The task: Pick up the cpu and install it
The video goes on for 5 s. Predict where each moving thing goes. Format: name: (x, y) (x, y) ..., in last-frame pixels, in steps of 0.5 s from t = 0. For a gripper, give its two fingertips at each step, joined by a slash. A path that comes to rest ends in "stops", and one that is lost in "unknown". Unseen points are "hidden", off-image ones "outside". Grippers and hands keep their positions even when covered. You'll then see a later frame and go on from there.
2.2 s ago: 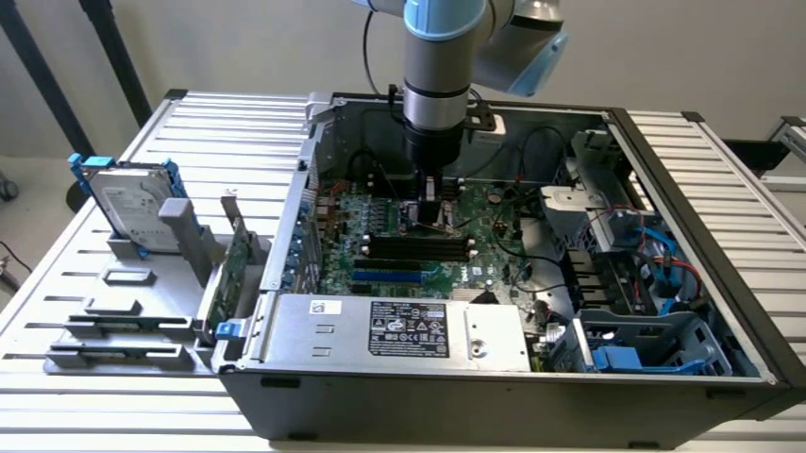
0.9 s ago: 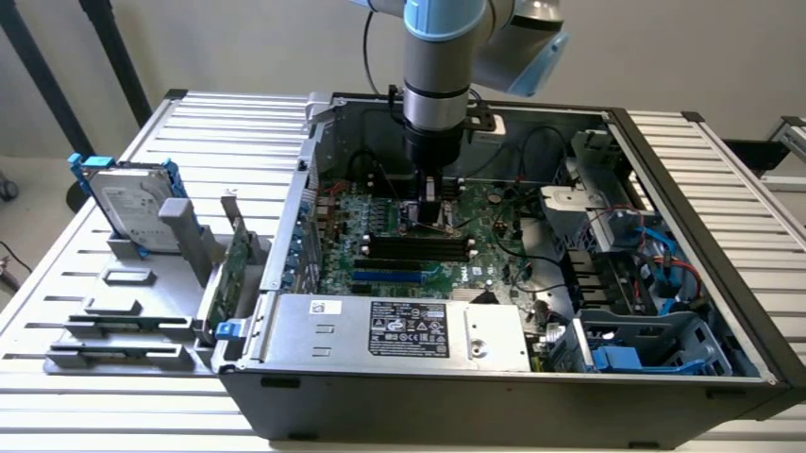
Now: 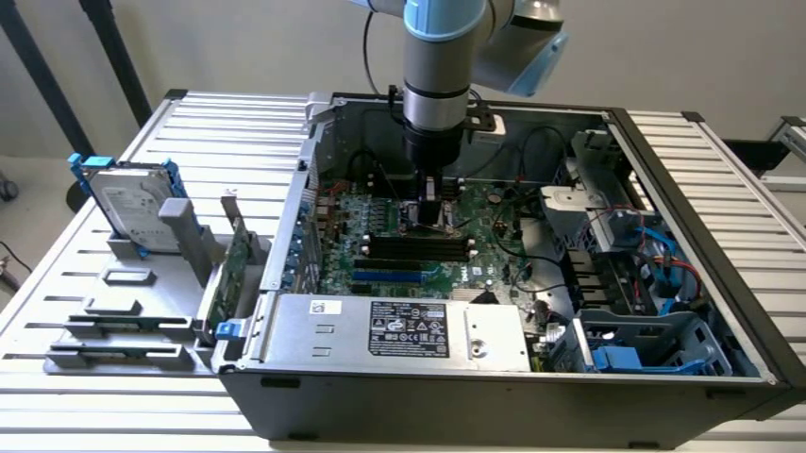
gripper: (425, 232)/(425, 210) (426, 233)/(425, 208) (426, 227)/(425, 203) (425, 221)/(424, 197) (418, 215)/(418, 199) (407, 209)/(407, 202) (403, 204)/(403, 204) (403, 204)/(403, 204) (403, 204)/(403, 204) (403, 204)/(403, 204) (409, 204)/(409, 204)

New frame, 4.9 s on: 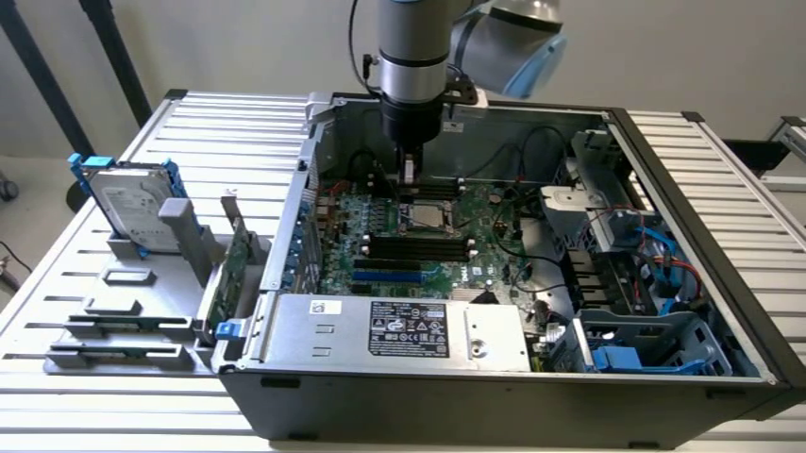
gripper: (407, 204)/(407, 204) (422, 203)/(422, 202) (437, 200)/(437, 199) (454, 195)/(454, 195) (471, 190)/(471, 190) (487, 190)/(487, 190) (498, 192)/(498, 191) (501, 194)/(501, 194) (499, 198)/(499, 198) stops

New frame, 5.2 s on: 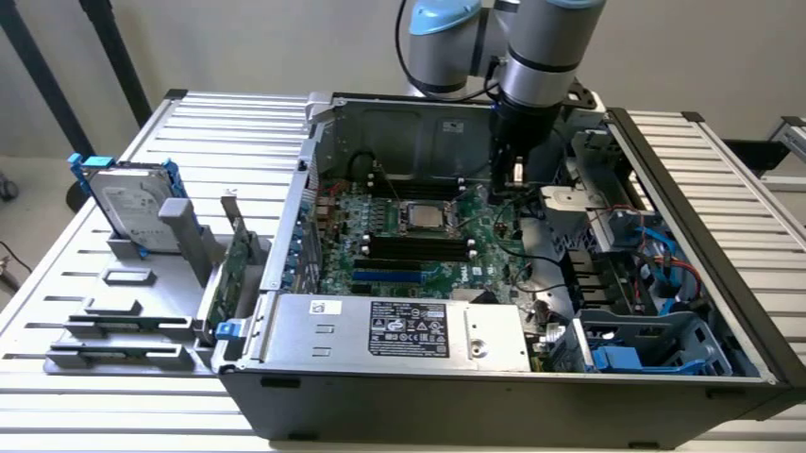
metal CPU socket cover frame: (470, 205) (466, 201) (462, 198) (458, 197) (451, 199) (434, 210) (427, 215) stops
gripper: (495, 203)/(495, 202) (489, 202)/(489, 202) (486, 200)/(486, 200) (479, 200)/(478, 200) (468, 200)/(468, 200) (457, 200)/(457, 199) (446, 200)/(446, 199) (435, 201)/(435, 201) (424, 203)/(424, 202) (413, 203)/(413, 203) (408, 203)/(408, 203)

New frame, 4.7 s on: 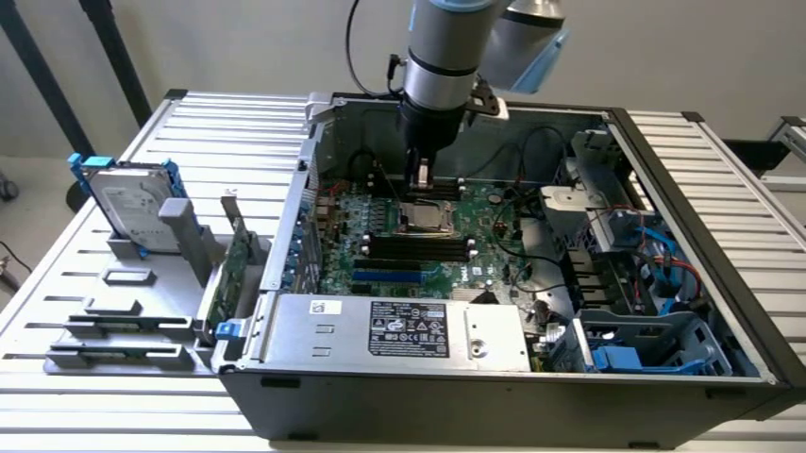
gripper: (410, 203)/(410, 203) (407, 203)/(407, 203) (405, 206)/(405, 205) (404, 210)/(404, 210) (403, 214)/(403, 214) (403, 219)/(403, 218) (402, 221)/(402, 221) (401, 216)/(401, 216) (394, 208)/(394, 208) (383, 203)/(383, 202) (375, 200)/(375, 199)

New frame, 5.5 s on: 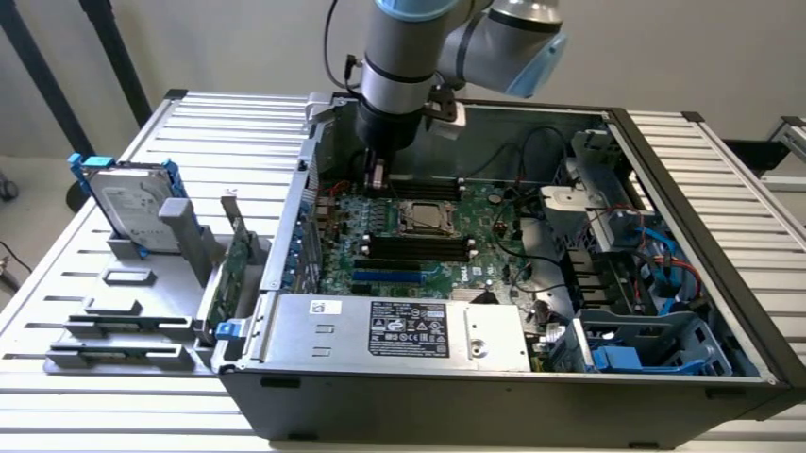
gripper: (372, 199)/(372, 198) (373, 198)/(373, 198) (374, 197)/(374, 197) (375, 198)/(375, 198) (374, 198)/(374, 198) (375, 197)/(375, 197) (375, 196)/(376, 195) (373, 191)/(373, 191) (370, 184)/(371, 183) (370, 179)/(370, 179) (372, 177)/(372, 177)

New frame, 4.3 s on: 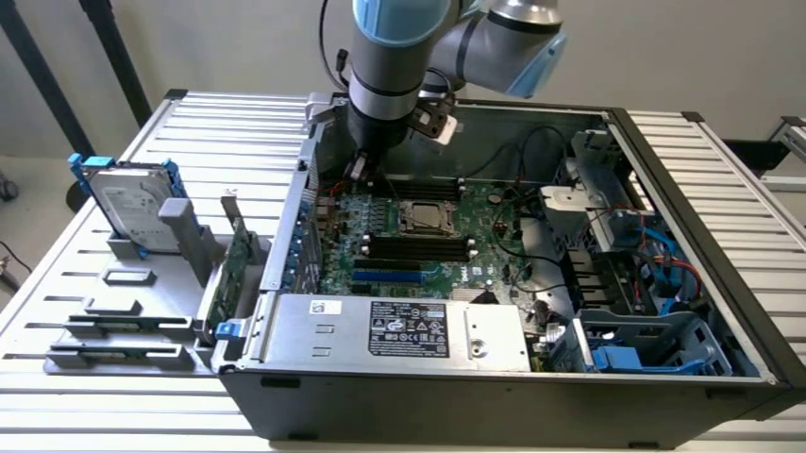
thin metal socket lever: (389, 182) (389, 182) (390, 182) (392, 182) (394, 181) (396, 180) (400, 181) (404, 183) (409, 185) (414, 186) (417, 187)
gripper: (369, 181)/(370, 180) (371, 178)/(371, 177) (374, 177)/(374, 177) (377, 172)/(377, 171) (379, 168)/(379, 167) (382, 167)/(382, 167) (387, 167)/(387, 167) (395, 168)/(395, 167) (405, 168)/(405, 168) (411, 169)/(411, 169) (411, 174)/(412, 174)

